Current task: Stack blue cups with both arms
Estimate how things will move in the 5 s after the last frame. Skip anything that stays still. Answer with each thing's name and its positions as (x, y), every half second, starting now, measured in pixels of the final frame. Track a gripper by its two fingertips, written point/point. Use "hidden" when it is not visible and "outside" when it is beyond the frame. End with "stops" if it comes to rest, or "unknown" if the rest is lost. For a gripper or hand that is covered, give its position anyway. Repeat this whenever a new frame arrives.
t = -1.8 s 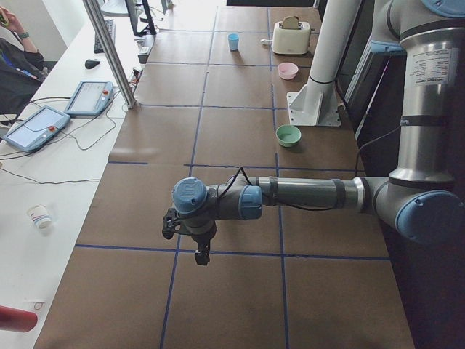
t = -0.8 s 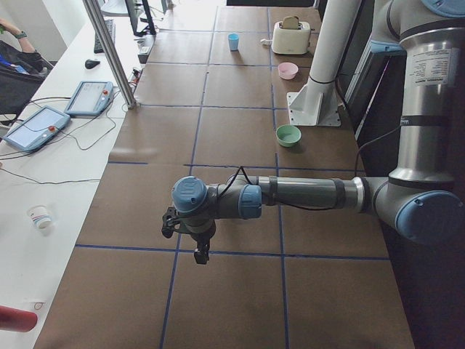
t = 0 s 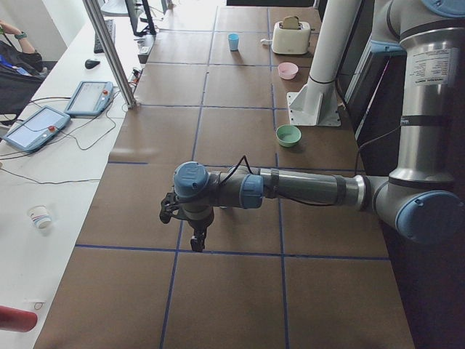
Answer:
blue cup: hidden hidden (225, 197) (225, 197) (225, 197) (225, 197) (225, 182) (228, 152) (230, 121) (235, 102) (235, 96)
robot's left gripper: (203, 246)/(209, 221) (212, 214)/(215, 191) (222, 208)/(224, 186) (225, 212)/(226, 192) (226, 212)/(227, 192) (227, 211)/(227, 194) (226, 203)/(226, 199) (228, 177)/(228, 177) (231, 127)/(231, 127) (241, 101)/(241, 100) (237, 101)/(237, 100)

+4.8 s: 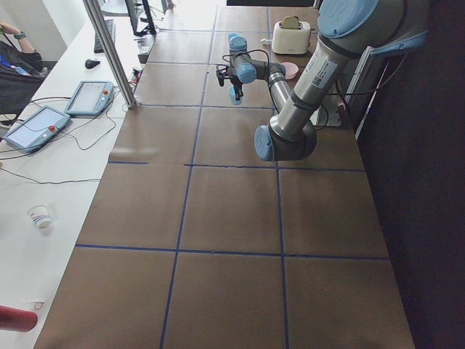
robot's left gripper: (238, 100)/(238, 100) (236, 102)/(235, 102) (235, 103)/(235, 102) (236, 106)/(233, 99) (237, 101)/(233, 89) (238, 104)/(235, 90) (240, 115)/(239, 101) (238, 126)/(238, 111) (236, 131)/(236, 115) stops
robot's right gripper: outside outside outside outside outside outside (227, 6)/(228, 2) (229, 23)/(231, 18) (232, 32)/(233, 27) (234, 37)/(235, 31) (235, 40)/(236, 34)

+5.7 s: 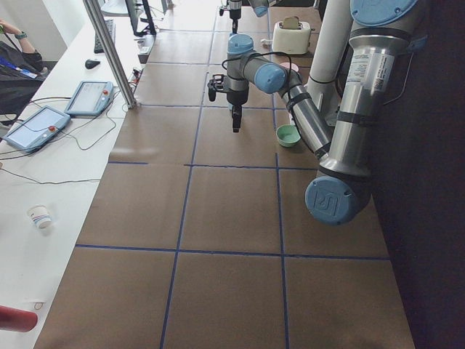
blue cup: hidden (225, 37) (228, 48) (233, 66) (234, 77) (234, 85) (233, 95) stops
robot's left gripper: (236, 132)/(236, 117) (230, 147)/(233, 131) (216, 176)/(221, 159) (200, 208)/(207, 188) (196, 216)/(204, 195) (196, 216)/(204, 195) (196, 216)/(204, 195) (196, 215)/(204, 195) (196, 215)/(204, 195) (196, 215)/(204, 194) (197, 223)/(204, 201)
robot's right gripper: (234, 37)/(234, 37) (228, 34)/(228, 34) (226, 43)/(226, 43) (234, 64)/(234, 64) (235, 76)/(235, 75) (234, 81)/(235, 80) (234, 81)/(235, 81) (234, 83)/(236, 77) (228, 75)/(232, 67) (224, 56)/(227, 48) (220, 35)/(221, 26)

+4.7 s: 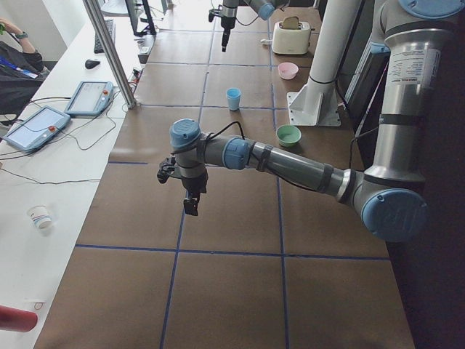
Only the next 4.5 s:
robot's left gripper: (196, 215)/(204, 194) (197, 235)/(204, 211) (197, 256)/(203, 229) (206, 263)/(210, 236) stops
robot's right gripper: (222, 49)/(224, 41) (220, 26)/(220, 19) (222, 16)/(220, 11) (224, 11)/(223, 6) (225, 6)/(226, 1) (227, 2)/outside stops

